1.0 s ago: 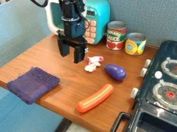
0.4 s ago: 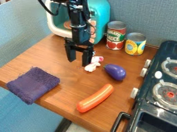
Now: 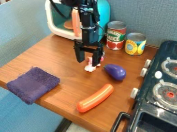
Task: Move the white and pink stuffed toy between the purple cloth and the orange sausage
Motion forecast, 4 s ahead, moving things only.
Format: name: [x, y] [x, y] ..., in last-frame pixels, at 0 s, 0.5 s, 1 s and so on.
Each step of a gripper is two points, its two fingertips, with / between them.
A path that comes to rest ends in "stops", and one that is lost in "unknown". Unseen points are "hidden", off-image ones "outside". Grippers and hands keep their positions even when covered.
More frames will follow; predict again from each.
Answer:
white and pink stuffed toy: [93, 63] [93, 63] [86, 65] [78, 67] [69, 68] [68, 73] [71, 79] [74, 86] [76, 90]
black robot gripper: [80, 61]/[95, 66] [83, 62]/[98, 67] [78, 63]/[91, 68] [71, 65]/[82, 70] [64, 67]/[73, 72] [62, 69]/[71, 74] [64, 70]/[75, 76] [65, 72]/[79, 78] [66, 72]/[82, 79]

